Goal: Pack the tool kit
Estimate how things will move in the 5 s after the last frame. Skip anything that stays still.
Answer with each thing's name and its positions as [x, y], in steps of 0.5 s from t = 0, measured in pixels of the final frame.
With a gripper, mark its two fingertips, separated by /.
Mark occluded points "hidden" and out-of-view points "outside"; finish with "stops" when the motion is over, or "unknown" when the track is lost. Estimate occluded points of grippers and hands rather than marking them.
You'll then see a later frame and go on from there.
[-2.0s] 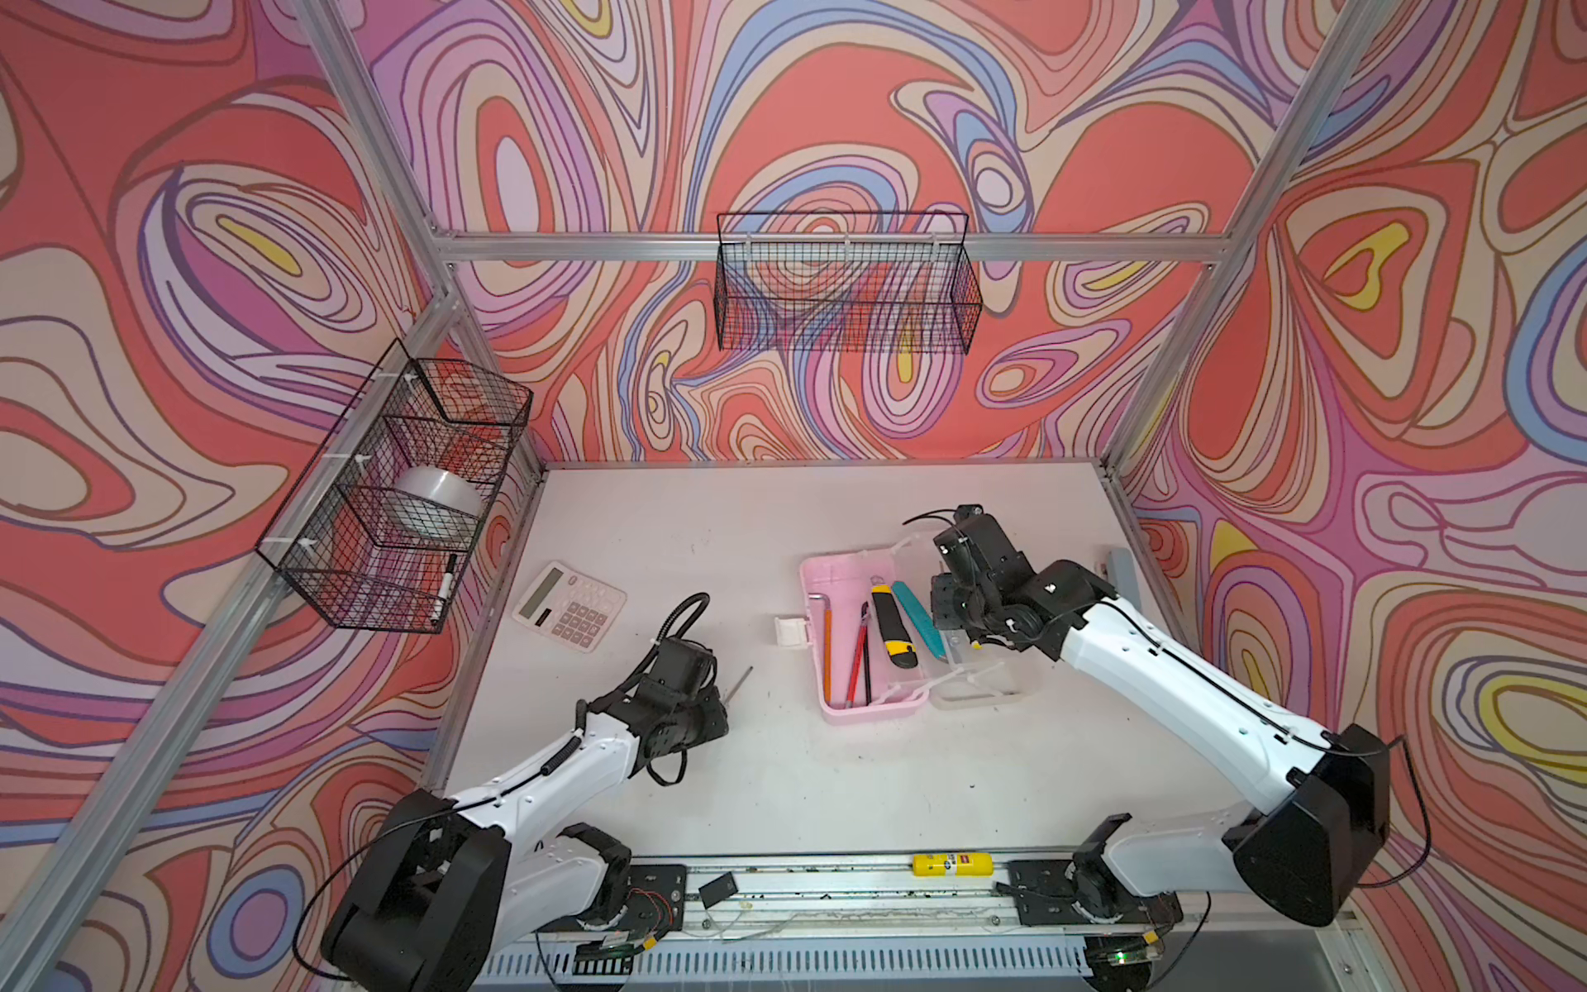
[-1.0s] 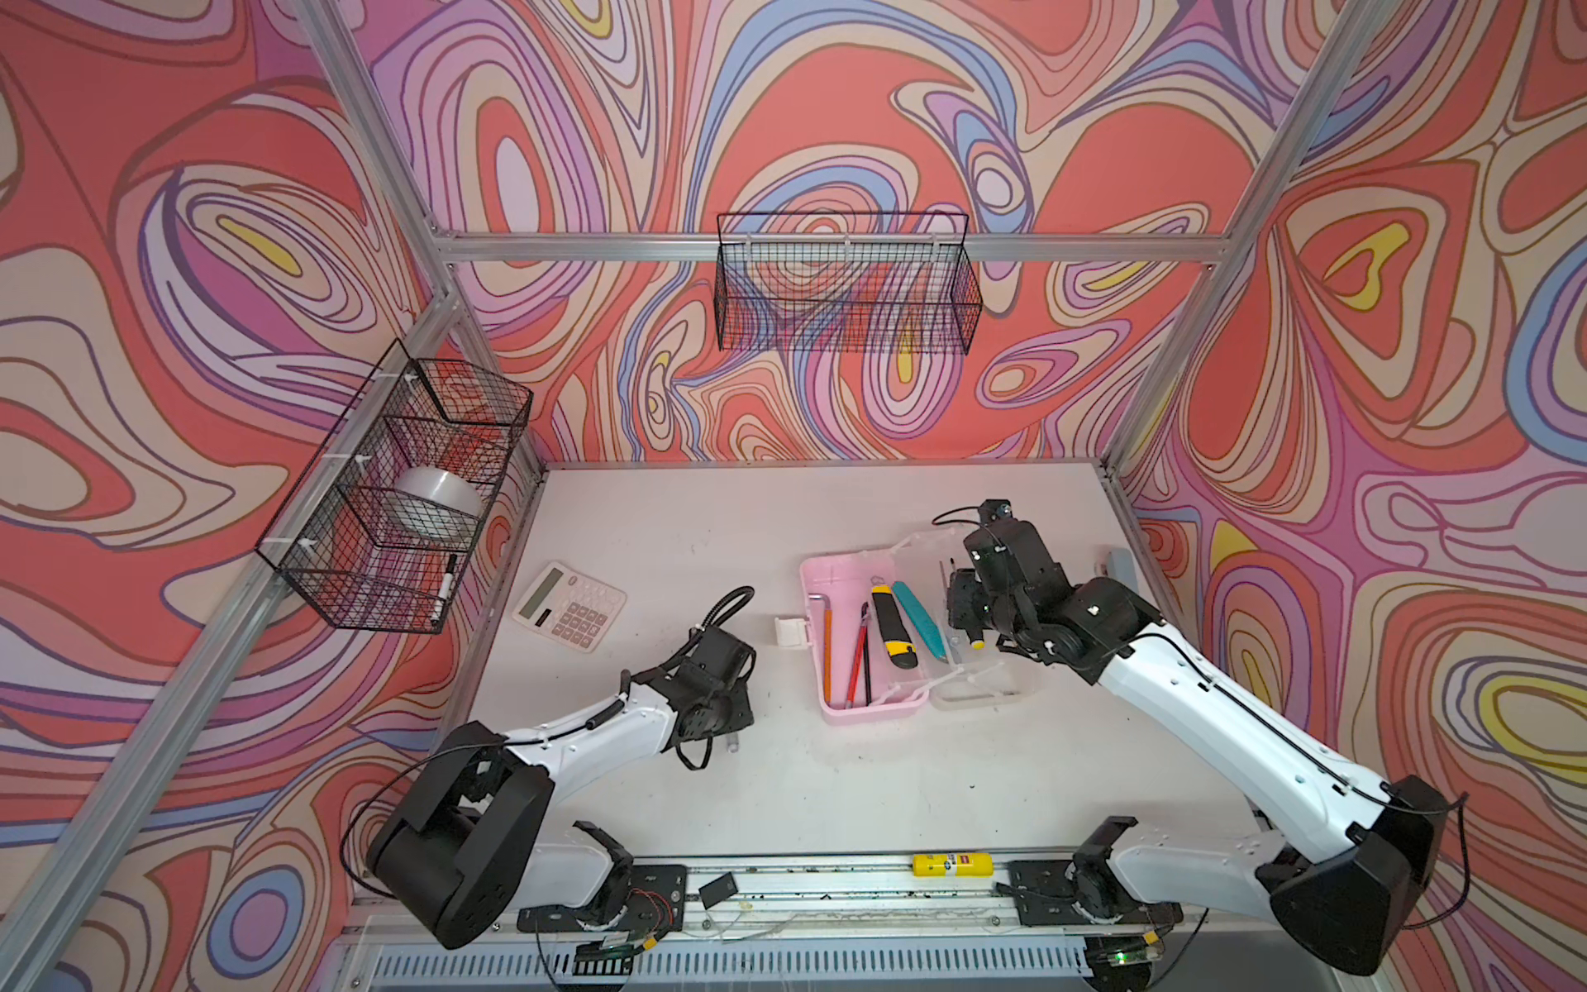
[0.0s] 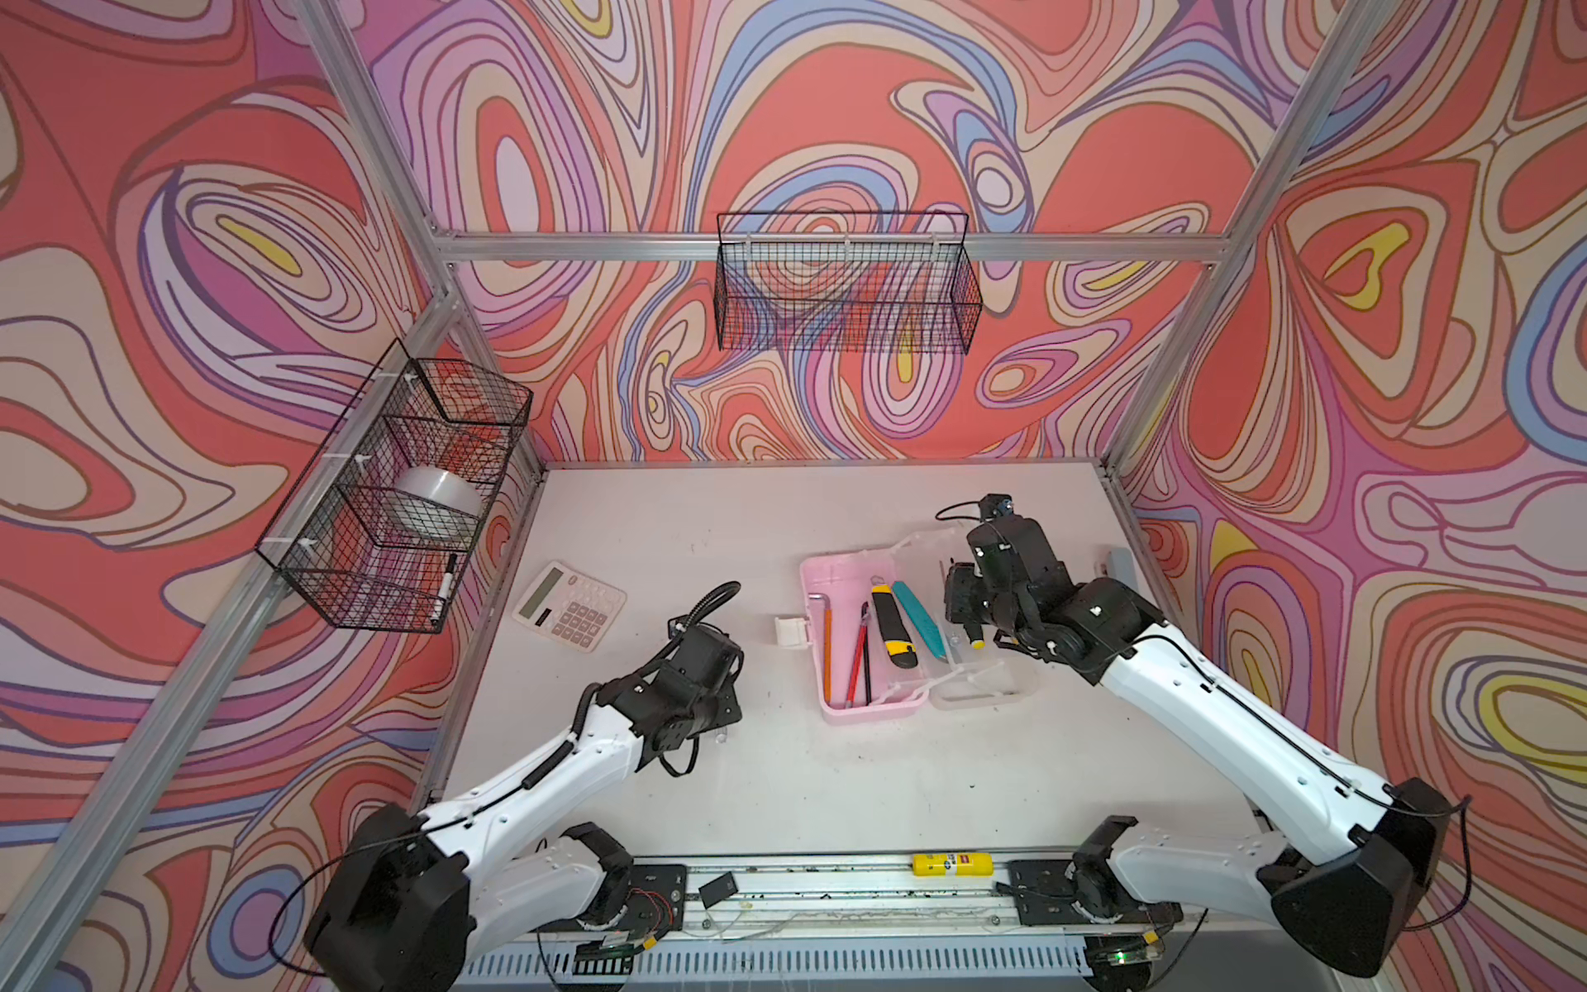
thin clear-handled screwdriver: [727, 702] hidden [932, 675] [903, 675] [908, 674] [908, 673] [907, 675] [905, 675] [903, 677] [905, 677] [920, 658]
robot's left gripper: [715, 700]/[721, 698] [750, 634]/[757, 632] [935, 596]/[935, 596] [915, 586]/[915, 585] [847, 618]/[873, 617] [826, 638]/[853, 638] [823, 649]/[857, 651] [831, 662]/[862, 667] [830, 661]/[861, 666] stops
robot's right gripper: [949, 580]/[968, 580] [983, 561]/[1002, 565] [1012, 559]/[1030, 565] [977, 599]/[995, 602] [919, 652]/[940, 654] [909, 663]/[931, 670] [903, 663]/[925, 671] [896, 660]/[918, 668] [896, 661]/[911, 666] [900, 660]/[907, 663] [891, 647]/[898, 649]

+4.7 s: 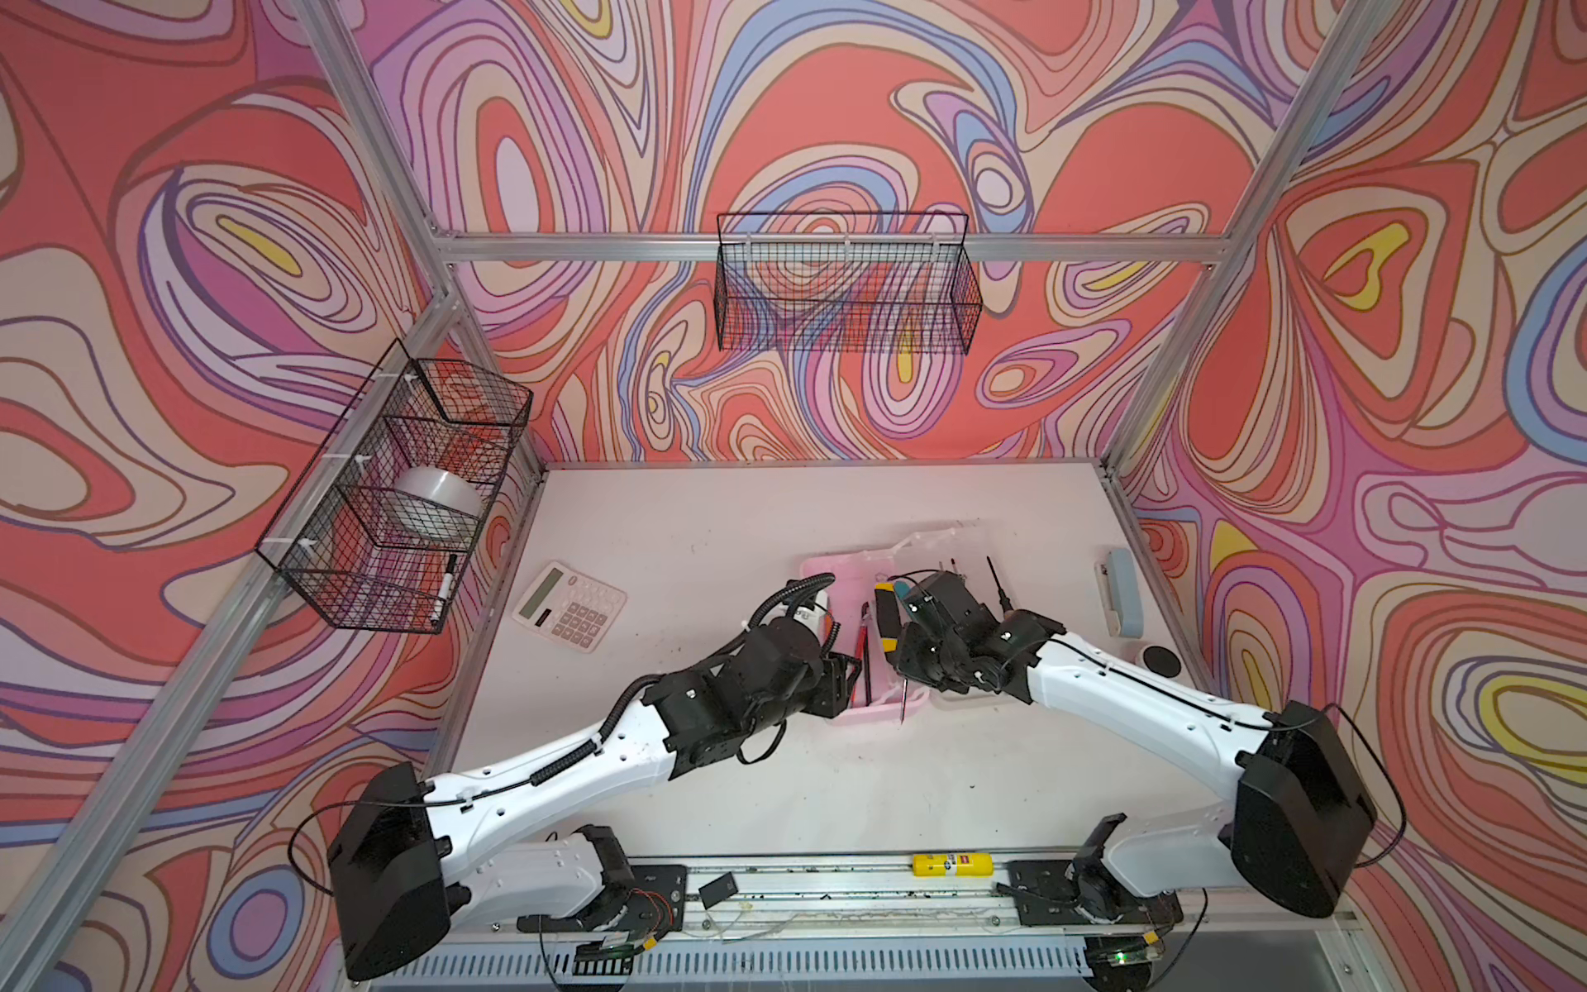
thin clear-handled screwdriver: [905, 677] [930, 646] [947, 620] stops
robot's left gripper: [829, 659]/[859, 664] [791, 642]/[822, 645] [766, 650]/[798, 652] [772, 655]/[803, 657] [776, 655]/[807, 657] [775, 656]/[808, 658] [771, 653]/[805, 655] [767, 632]/[798, 630] [787, 595]/[816, 593] [806, 584]/[821, 582] [807, 581]/[809, 581]
robot's right gripper: [900, 659]/[907, 661] [890, 637]/[898, 638] [968, 584]/[976, 583] [990, 595]/[998, 594] [984, 593]/[992, 592] [977, 595]/[990, 594] [993, 568]/[1011, 571] [1039, 657]/[1058, 667] [1025, 691]/[1044, 704] [1019, 680]/[1034, 693] [1025, 685]/[1027, 687]

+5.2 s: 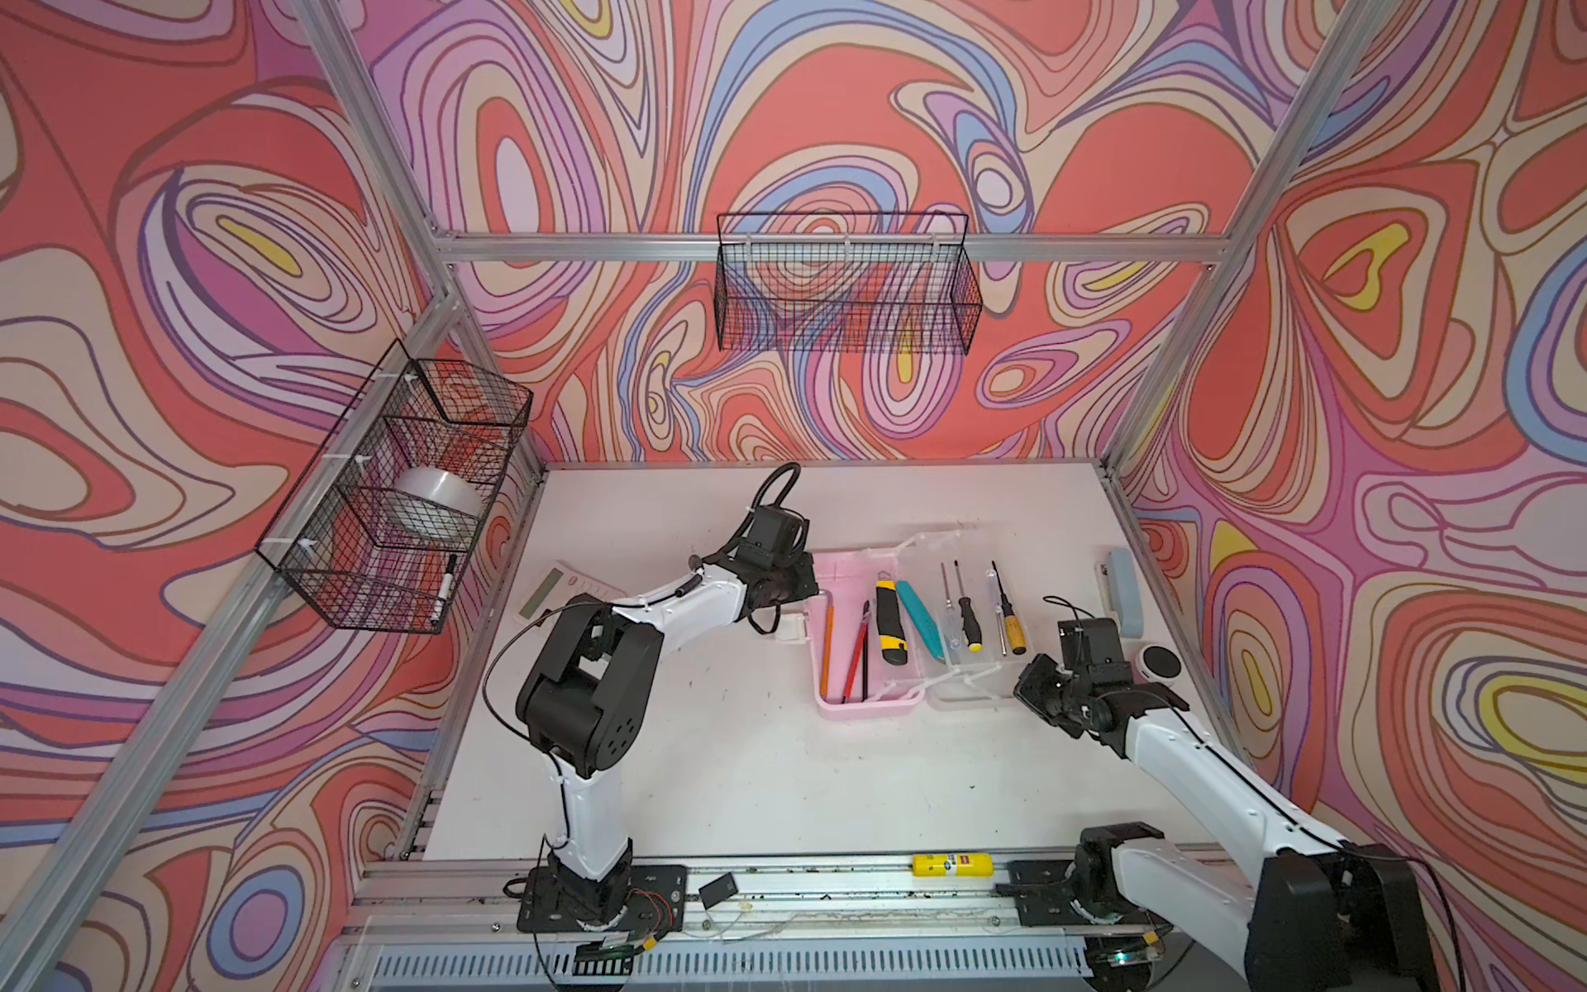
pink toolbox with clear lid: [910, 618] [910, 618] [910, 615] [905, 613] [885, 611] [864, 611] [869, 629] stops
thin clear-handled screwdriver: [950, 610] [950, 610] [940, 600] [915, 595] [886, 599] [858, 604] hidden hidden hidden hidden hidden
robot's left gripper: [808, 580]/[810, 580] [809, 580]/[811, 580] [810, 580]/[812, 580] [809, 581]/[811, 580] [806, 579]/[808, 578] [803, 574]/[805, 573] [829, 592]/[830, 592] [813, 593]/[814, 592] [776, 571]/[797, 563] [749, 603]/[773, 594] [738, 609]/[764, 602]
robot's right gripper: [1025, 687]/[1026, 689] [1027, 686]/[1028, 687] [1038, 663]/[1040, 664] [1030, 637]/[1032, 638] [1001, 623]/[1004, 623] [934, 614]/[937, 614] [891, 613]/[893, 613] [886, 615]/[888, 615] [873, 628]/[874, 628] [841, 664]/[854, 662] [833, 739]/[843, 736]

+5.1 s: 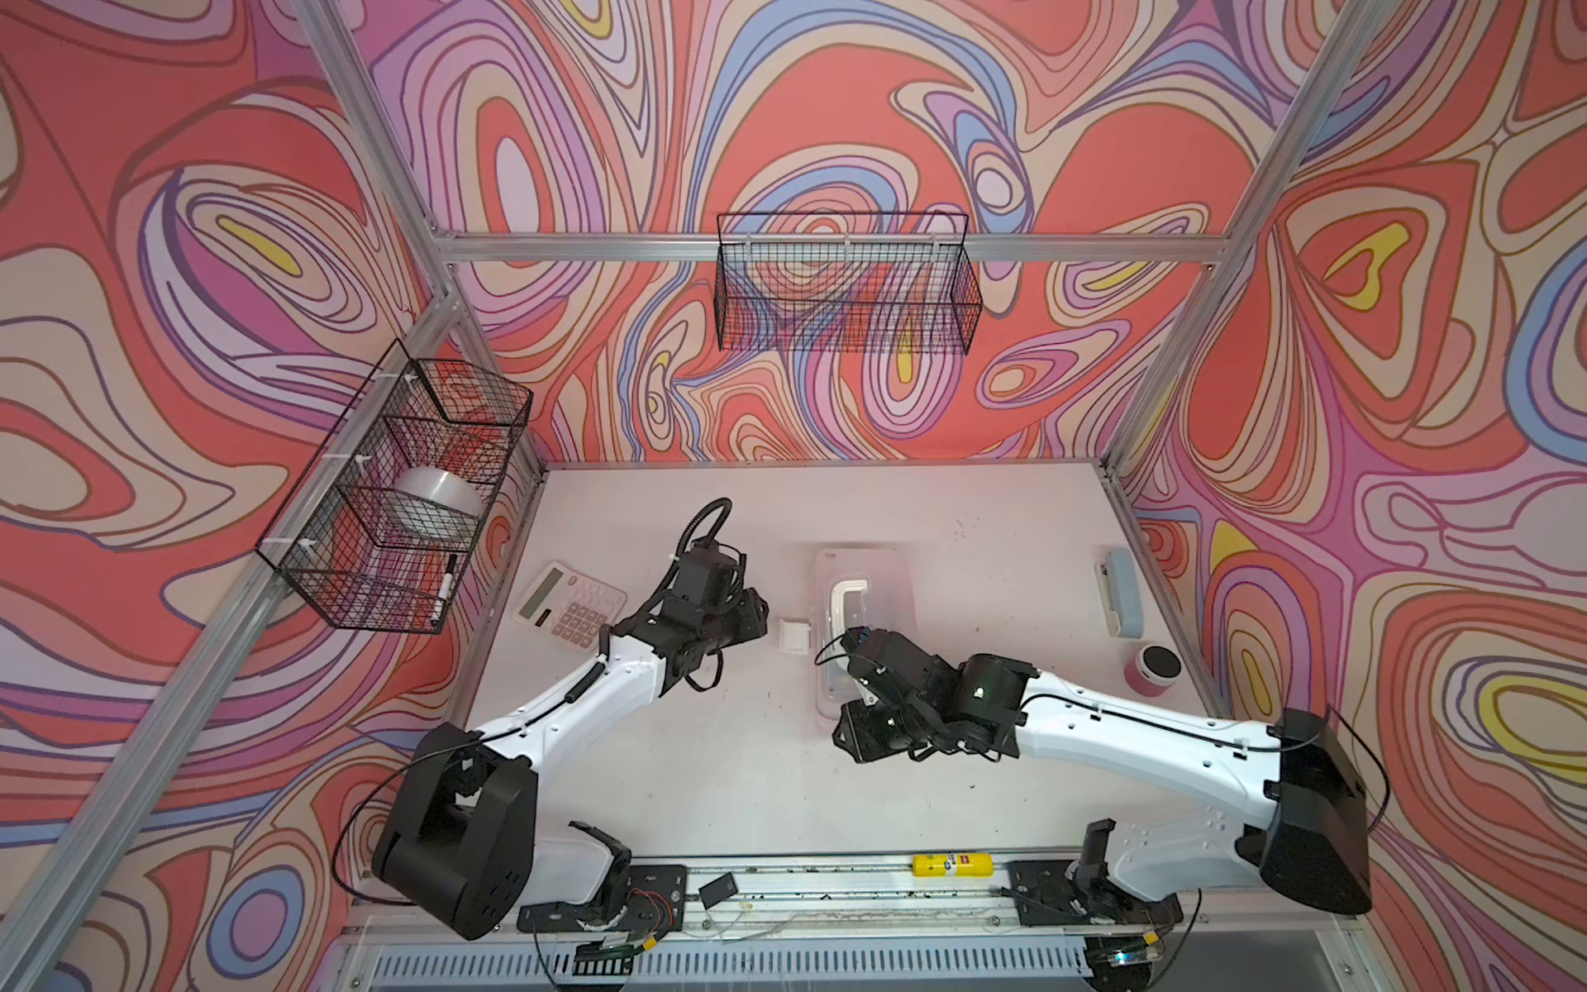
robot's left gripper: [739, 615]/[766, 607] [746, 619]/[770, 611] [750, 620]/[774, 612] [764, 625]/[785, 617] [779, 624]/[792, 619] [787, 630]/[790, 629] [784, 631]/[793, 627] [791, 625]/[802, 620] stops
robot's right gripper: [835, 738]/[846, 736] [869, 708]/[879, 707] [823, 634]/[835, 632] [835, 626]/[845, 625] stops

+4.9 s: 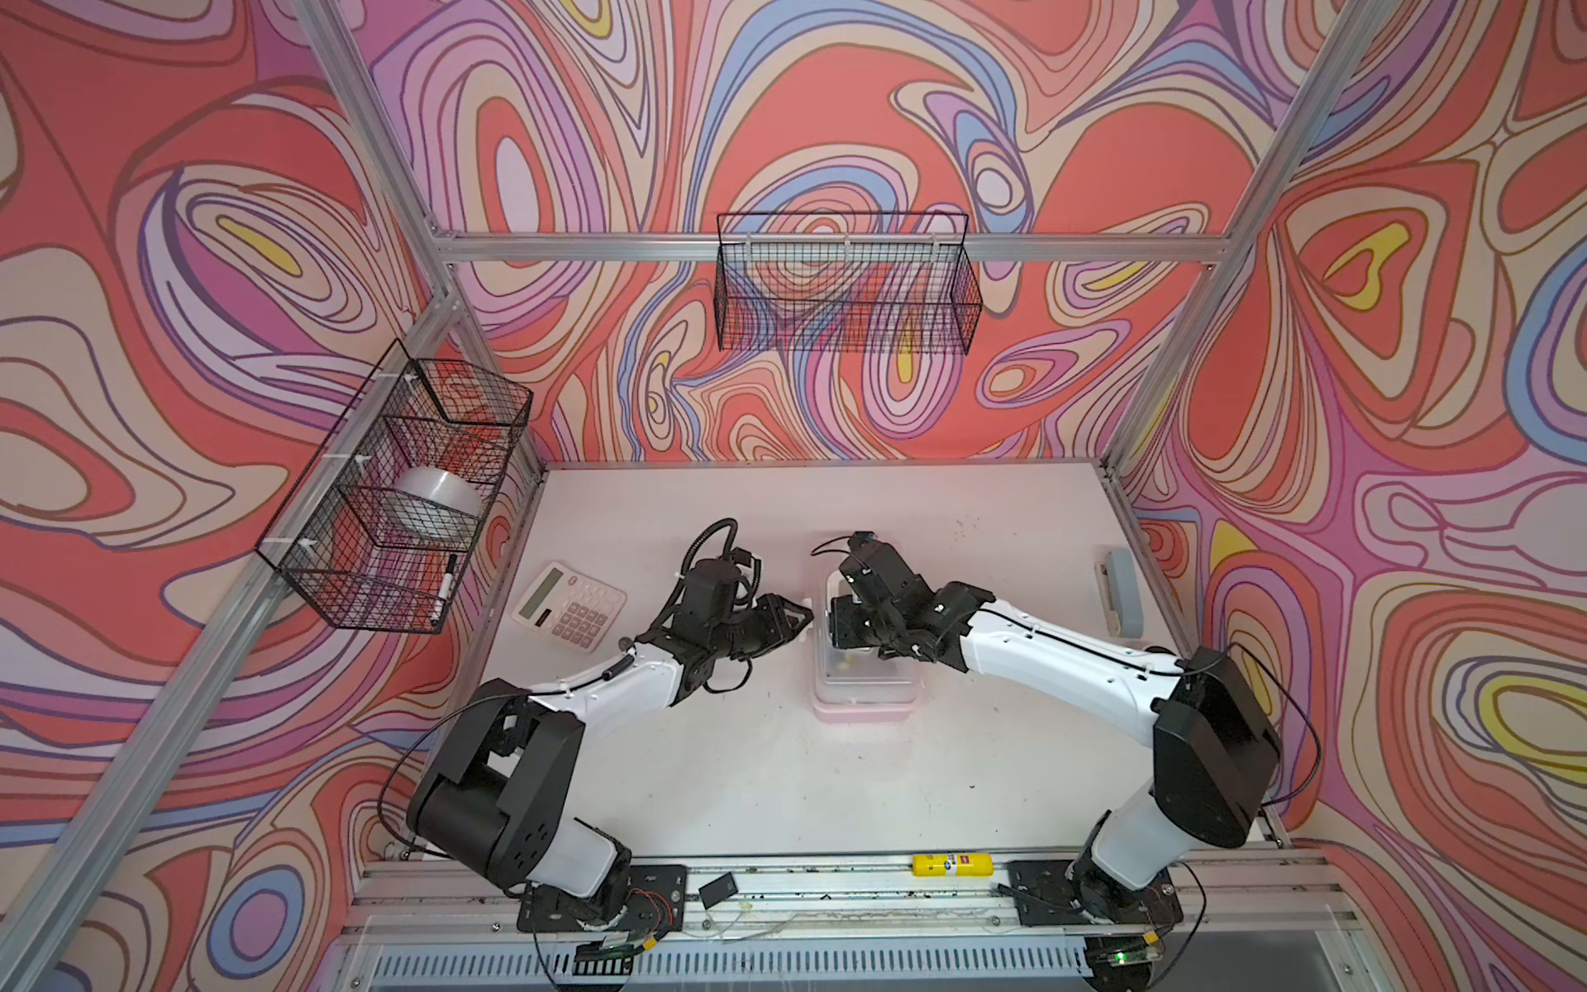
robot's left gripper: [801, 623]/[812, 616] [801, 623]/[810, 618] [801, 626]/[809, 621] [803, 630]/[811, 624] [801, 632]/[811, 624] [777, 607]/[818, 590] [690, 593]/[749, 583] [570, 645]/[636, 625] [542, 656]/[599, 627] [586, 618]/[644, 605] [607, 589]/[665, 587]
robot's right gripper: [833, 621]/[839, 621] [834, 621]/[838, 621] [834, 619]/[838, 619] [834, 620]/[837, 620] [834, 617]/[837, 617] [853, 601]/[876, 601] [959, 575]/[1026, 581] [979, 600]/[1046, 607] [1042, 582]/[1105, 604] [1014, 580]/[1071, 591] [1011, 569]/[1068, 579]

